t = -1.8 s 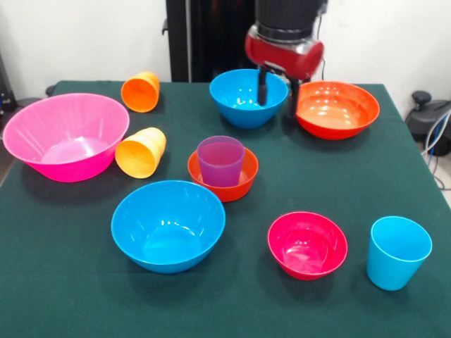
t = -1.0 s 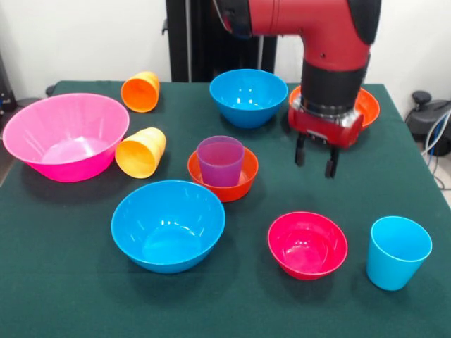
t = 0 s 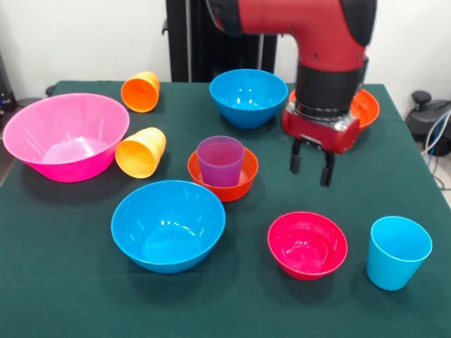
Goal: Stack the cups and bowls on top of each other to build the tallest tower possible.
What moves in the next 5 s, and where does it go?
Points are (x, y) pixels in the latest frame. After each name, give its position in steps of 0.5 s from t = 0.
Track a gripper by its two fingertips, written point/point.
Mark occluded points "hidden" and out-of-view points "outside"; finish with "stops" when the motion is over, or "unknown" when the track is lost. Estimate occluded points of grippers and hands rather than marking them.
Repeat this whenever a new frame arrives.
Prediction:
small crimson bowl: (307, 245) (307, 245) (307, 245) (311, 247) (343, 246) (348, 262) (331, 281) (296, 233) (277, 162) (278, 131) (269, 97)
light blue cup: (397, 253) (397, 253) (397, 253) (397, 253) (413, 252) (416, 250) (439, 245) (442, 240) stops
gripper: (326, 187)/(304, 177) (274, 163)/(254, 152) (252, 181)/(232, 168) (300, 233)/(278, 221) (353, 236)/(329, 225) (330, 261)/(313, 252) (301, 285)/(301, 285) (268, 239)/(268, 239) (251, 164)/(251, 164) (251, 135)/(251, 135) (250, 95)/(250, 95)

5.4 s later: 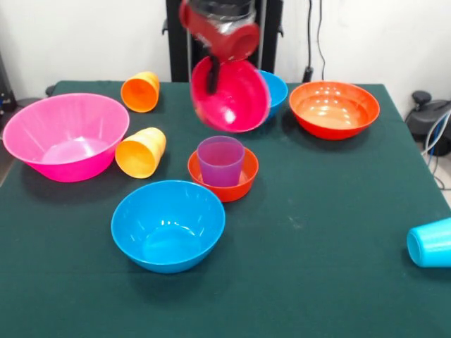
small crimson bowl: (230, 94) (190, 133) (184, 144) (198, 130) (202, 82) (202, 32) (206, 26) (214, 23) (237, 38) (247, 60) (243, 68)
translucent purple cup: (221, 163) (225, 162) (235, 157) (242, 153) (240, 154) (237, 156) stops
gripper: (207, 91)/(207, 91) (171, 129)/(171, 129) (170, 138)/(170, 138) (179, 125)/(179, 125) (184, 83)/(184, 83) (182, 25)/(182, 25) (183, 12)/(183, 12) (192, 17)/(192, 17) (214, 35)/(214, 35) (225, 60)/(225, 60) (222, 65)/(222, 65)

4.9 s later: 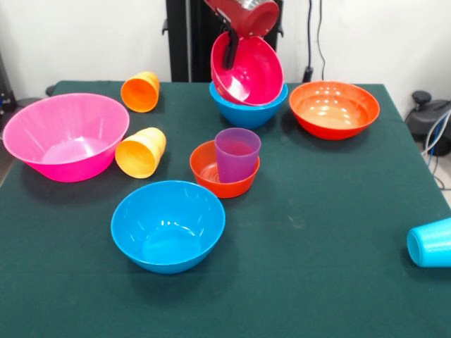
small crimson bowl: (247, 68) (216, 71) (194, 84) (206, 92) (244, 78) (264, 72) (263, 81) (251, 100) (248, 107) (248, 111) (232, 133)
gripper: (224, 65)/(224, 65) (198, 65)/(198, 65) (174, 75)/(174, 75) (181, 96)/(181, 96) (225, 77)/(225, 77) (251, 65)/(251, 65) (240, 78)/(240, 78) (231, 95)/(231, 95) (227, 102)/(227, 102) (227, 103)/(227, 103) (221, 130)/(221, 130)

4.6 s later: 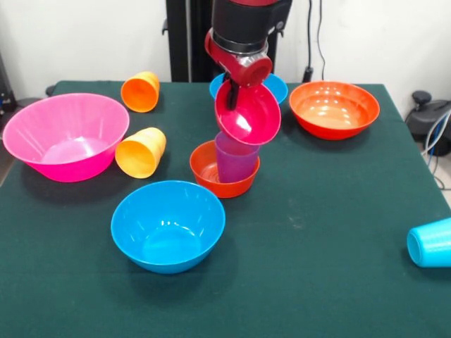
small crimson bowl: (248, 112) (227, 138) (215, 132) (233, 105) (255, 83) (258, 83) (261, 89) (260, 100) (246, 108) (225, 111) (208, 110)
translucent purple cup: (237, 156) (237, 156) (237, 156) (237, 156) (237, 156) (237, 156) (237, 156) (237, 156) (230, 153) (219, 153) (213, 155)
gripper: (227, 106)/(227, 106) (214, 137)/(214, 137) (197, 139)/(197, 139) (220, 110)/(220, 110) (239, 91)/(239, 91) (242, 91)/(242, 91) (244, 94)/(244, 94) (244, 107)/(244, 107) (230, 113)/(230, 113) (210, 117)/(210, 117) (194, 116)/(194, 116)

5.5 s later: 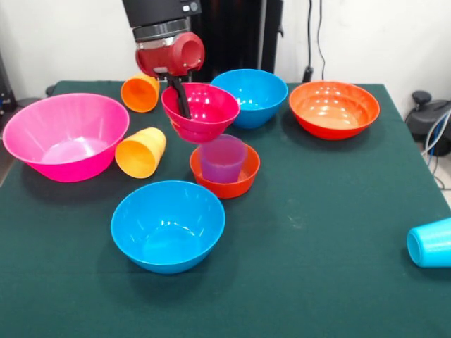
small crimson bowl: (200, 112) (216, 134) (259, 146) (244, 142) (211, 123) (196, 106) (214, 94) (232, 91) (229, 94) (222, 98) (211, 104)
translucent purple cup: (222, 161) (220, 161) (220, 161) (209, 158) stops
gripper: (183, 118)/(183, 118) (196, 140)/(196, 140) (244, 154)/(244, 154) (228, 149)/(228, 149) (192, 129)/(192, 129) (175, 113)/(175, 113) (198, 101)/(198, 101) (217, 97)/(217, 97) (214, 99)/(214, 99) (203, 105)/(203, 105) (194, 109)/(194, 109)

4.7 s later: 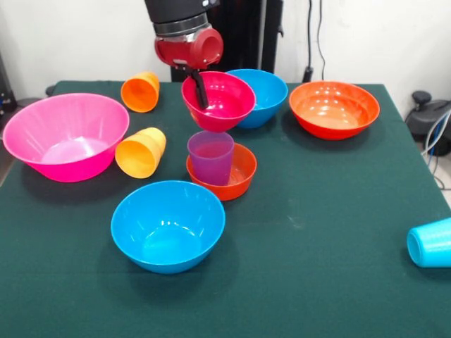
small crimson bowl: (218, 101) (209, 107) (218, 116) (244, 123) (253, 127) (241, 118) (222, 111) (213, 110) (216, 113) (226, 126) (229, 146)
gripper: (201, 106)/(201, 106) (189, 113)/(189, 113) (200, 123)/(200, 123) (223, 130)/(223, 130) (235, 135)/(235, 135) (221, 122)/(221, 122) (198, 114)/(198, 114) (191, 114)/(191, 114) (196, 117)/(196, 117) (208, 130)/(208, 130) (212, 162)/(212, 162)

